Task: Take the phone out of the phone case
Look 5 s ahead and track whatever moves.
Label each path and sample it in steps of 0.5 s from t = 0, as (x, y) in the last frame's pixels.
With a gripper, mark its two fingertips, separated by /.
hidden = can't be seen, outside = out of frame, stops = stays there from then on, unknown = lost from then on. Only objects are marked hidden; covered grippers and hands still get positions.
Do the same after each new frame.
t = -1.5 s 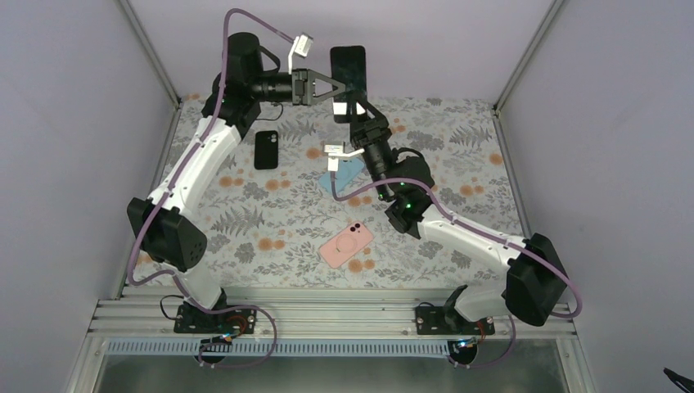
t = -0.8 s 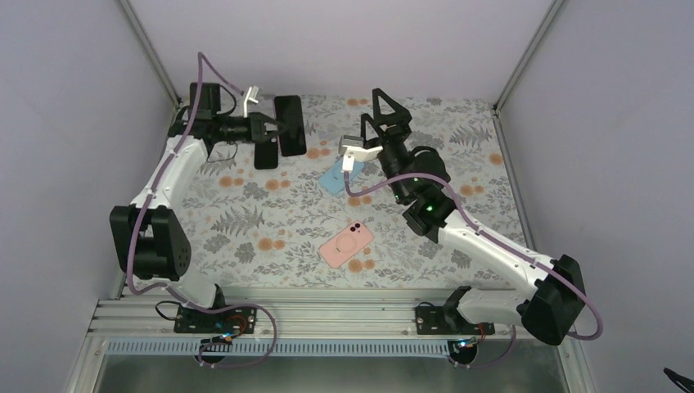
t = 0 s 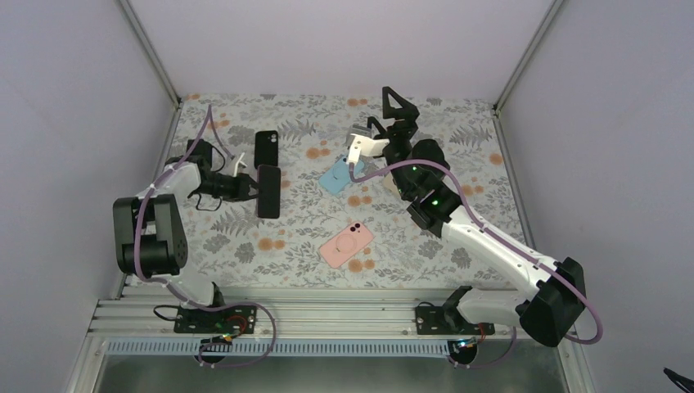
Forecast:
robot's left gripper: (265, 193)/(266, 192) (261, 202)/(262, 202) (261, 196)/(263, 195) (259, 196)/(261, 194) (254, 196)/(260, 191) (234, 188)/(250, 184) (250, 130)/(277, 139) (311, 152)/(332, 169) (327, 163)/(346, 182) (329, 168)/(347, 187) (331, 170)/(346, 185)
robot's right gripper: (370, 117)/(385, 89) (370, 119)/(385, 90) (371, 120)/(386, 90) (372, 117)/(388, 87) (371, 116)/(388, 86) (371, 119)/(388, 88) (382, 121)/(405, 89) (399, 121)/(430, 90) (398, 125)/(430, 94) stops

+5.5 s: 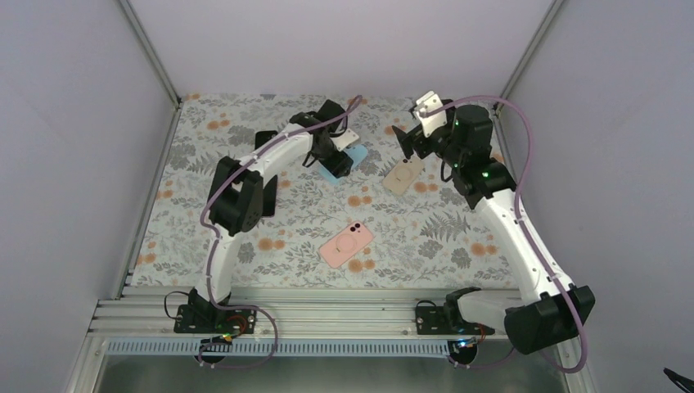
light blue phone case: (344, 164) (352, 146) (364, 140) (382, 141) (393, 141) (407, 146) (403, 152) (401, 155) (399, 155) (393, 152) (384, 127)
teal phone with black screen: (344, 164) (352, 146) (364, 140) (382, 141) (393, 141) (407, 146) (403, 152) (401, 155) (399, 155) (393, 152) (384, 127)
robot's left gripper: (332, 159)/(348, 174) (337, 143)/(353, 159) (349, 136)/(364, 155) (371, 134)/(385, 157) (375, 127)/(392, 159) (392, 152)/(393, 192) (394, 151)/(388, 184) (398, 153)/(392, 172) (394, 158)/(393, 161) (384, 151)/(383, 155) (371, 125)/(373, 129)
robot's right gripper: (394, 127)/(428, 103) (397, 118)/(427, 111) (392, 119)/(409, 125) (393, 128)/(400, 134) (408, 132)/(409, 134) (421, 140)/(421, 142) (417, 146)/(417, 148) (416, 149)/(416, 152) (416, 148)/(415, 156) (421, 129)/(418, 157) (431, 112)/(435, 132)

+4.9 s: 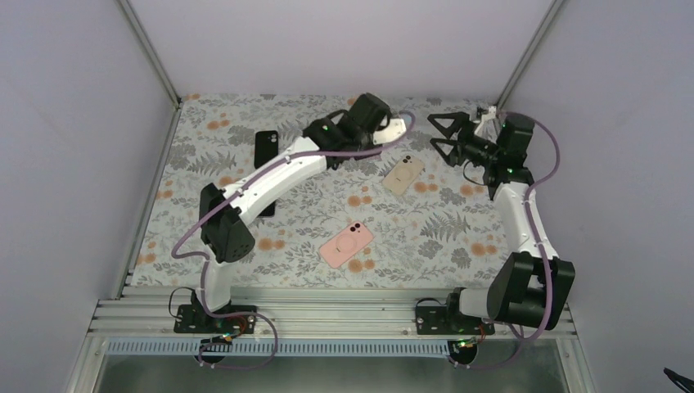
light blue phone case: (383, 131) (389, 98) (390, 76) (395, 73) (406, 86) (411, 92) (411, 102) (409, 112) (407, 123) stops
teal phone with black screen: (383, 131) (389, 98) (390, 76) (395, 73) (406, 86) (411, 92) (411, 102) (409, 112) (407, 123) stops
robot's left gripper: (372, 129)/(373, 133) (375, 106)/(378, 110) (368, 75)/(370, 77) (380, 90)/(381, 91) (391, 99)/(392, 99) (398, 106)/(398, 106) (393, 112)/(399, 117) (367, 98)/(376, 123) (365, 128)/(367, 152) (373, 141)/(375, 156) (373, 142)/(375, 152)
robot's right gripper: (430, 118)/(432, 140) (436, 101)/(442, 112) (443, 84)/(447, 85) (433, 82)/(431, 82) (421, 87)/(417, 89) (412, 90)/(410, 92) (412, 99)/(412, 100) (410, 113)/(410, 113) (408, 123)/(407, 123) stops

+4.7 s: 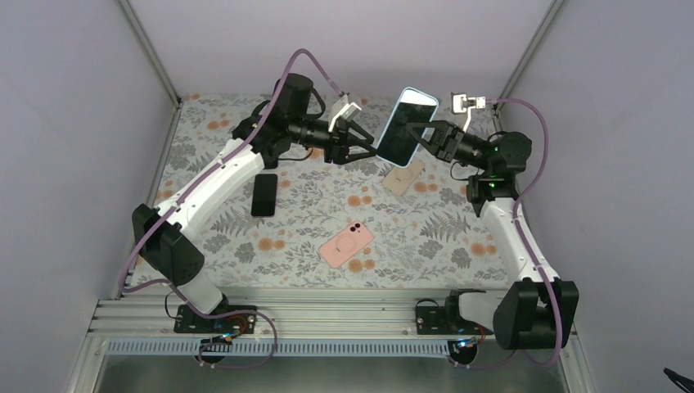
light blue phone case: (407, 127) (408, 125) (410, 123) (411, 122) (410, 117) (409, 121) (407, 128) (404, 132) (396, 139) (389, 148) (386, 152)
teal phone with black screen: (407, 127) (408, 125) (410, 123) (411, 122) (410, 117) (409, 121) (407, 128) (404, 132) (396, 139) (389, 148) (386, 152)
robot's left gripper: (373, 141)/(375, 153) (374, 142)/(375, 150) (374, 141)/(376, 146) (378, 142)/(379, 146) (377, 136)/(378, 139) (363, 136)/(368, 145) (365, 139)/(364, 162) (377, 148)/(377, 166) (378, 132)/(377, 145) (382, 131)/(382, 136) (381, 138)/(381, 141)
robot's right gripper: (407, 125)/(407, 124) (407, 124)/(407, 123) (408, 122)/(407, 121) (411, 119)/(410, 119) (413, 113)/(412, 113) (410, 118)/(409, 117) (406, 127)/(405, 126) (405, 128)/(405, 127) (393, 139)/(393, 138) (387, 145)/(386, 144) (387, 141)/(387, 134)

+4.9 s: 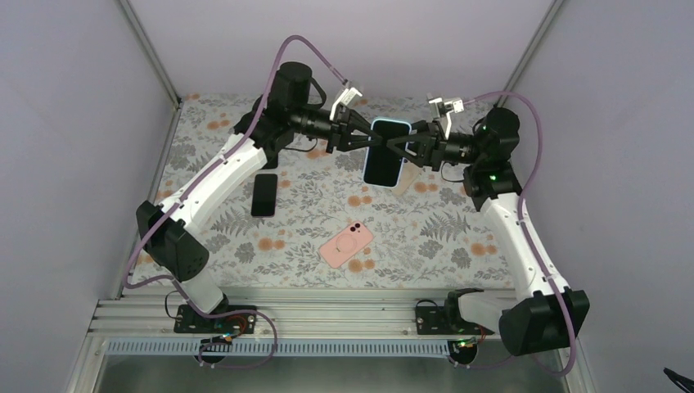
light blue phone case: (386, 153) (387, 148) (388, 143) (394, 136) (403, 127) (404, 128) (404, 129) (404, 131) (404, 134) (394, 137) (382, 142)
teal phone with black screen: (386, 153) (387, 148) (388, 143) (394, 136) (403, 127) (404, 128) (404, 129) (404, 131) (404, 134) (394, 137) (382, 142)
robot's left gripper: (381, 137)/(381, 140) (379, 143)/(379, 145) (377, 141)/(377, 150) (371, 151)/(370, 161) (370, 147)/(369, 157) (371, 147)/(370, 156) (373, 147)/(371, 155) (373, 148)/(373, 154) (374, 149)/(374, 153) (373, 149)/(374, 153) (368, 150)/(369, 154)
robot's right gripper: (387, 143)/(387, 135) (387, 143)/(387, 139) (387, 135)/(387, 133) (406, 109)/(406, 107) (411, 105)/(410, 105) (411, 106)/(410, 105) (410, 108)/(409, 107) (411, 110)/(410, 109) (413, 113)/(412, 112) (400, 119)/(400, 118) (383, 126)/(383, 125)

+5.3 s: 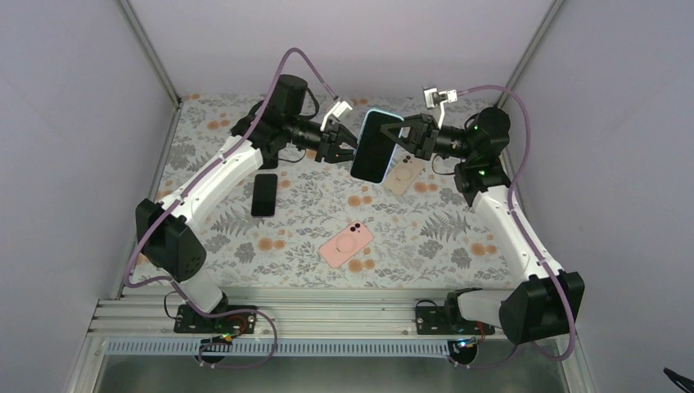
light blue phone case: (376, 145) (374, 145) (369, 138) (353, 123) (332, 116) (326, 123) (327, 124) (326, 124) (325, 124) (321, 126) (315, 124)
teal phone with black screen: (376, 145) (374, 145) (369, 138) (353, 123) (332, 116) (326, 123) (327, 124) (327, 123) (326, 123) (329, 119) (342, 93)
robot's left gripper: (368, 151)/(368, 155) (368, 151)/(368, 154) (362, 145)/(362, 146) (346, 131)/(347, 131) (325, 126)/(326, 124) (323, 132)/(324, 130) stops
robot's right gripper: (379, 130)/(379, 129) (375, 129)/(375, 128) (371, 122)/(370, 117) (377, 112)/(390, 99) (343, 135)/(366, 110) (324, 146)/(344, 120) (321, 142)/(339, 117) (323, 141)/(340, 116) (326, 134)/(332, 122) (330, 134)/(331, 132) (338, 127)/(340, 125)

